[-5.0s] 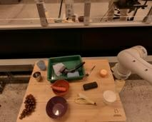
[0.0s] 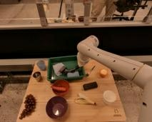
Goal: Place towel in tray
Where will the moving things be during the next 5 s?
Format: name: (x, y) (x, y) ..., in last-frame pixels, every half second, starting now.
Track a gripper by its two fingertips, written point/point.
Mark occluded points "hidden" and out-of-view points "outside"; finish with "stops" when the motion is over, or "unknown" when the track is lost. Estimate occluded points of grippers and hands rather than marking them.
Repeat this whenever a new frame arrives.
robot's right gripper: (80, 64)/(79, 63) (76, 64)/(76, 63) (74, 63)/(74, 62) (73, 62)/(72, 62) (71, 62)/(70, 61) (70, 61)/(69, 60) (68, 61)/(68, 60) (67, 60)/(67, 60) (66, 60)/(66, 60) stops

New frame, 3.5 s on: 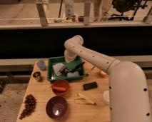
robot's right gripper: (67, 60)/(67, 60) (66, 60)/(66, 60) (66, 60)/(65, 59) (65, 60)/(65, 60) (65, 60)/(64, 60) (67, 61)/(59, 57) (70, 61)/(56, 56) (68, 62)/(55, 59) (67, 63)/(53, 63) (67, 62)/(54, 64) (67, 62)/(54, 64)

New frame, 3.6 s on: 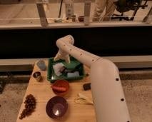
white cloth towel: (59, 69) (59, 69) (59, 69) (59, 69) (58, 69) (58, 70) (57, 68) (57, 63) (55, 55) (55, 52) (55, 52)
robot's right gripper: (68, 62)/(54, 60) (67, 63)/(53, 63) (67, 62)/(54, 64) (66, 62)/(54, 65) (64, 63)/(53, 67) (60, 67)/(56, 68) (58, 65)/(57, 65) (57, 58)/(57, 58) (56, 50)/(55, 49) (56, 47)/(55, 46) (55, 47)/(54, 46)

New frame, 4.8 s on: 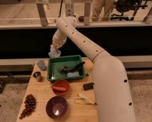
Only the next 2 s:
white cloth towel: (55, 52) (55, 52) (56, 56) (57, 63) (58, 69)
robot's right gripper: (55, 47)/(54, 47) (55, 47)/(54, 46) (57, 51)/(56, 51) (60, 64)/(60, 63) (61, 68)/(59, 68)

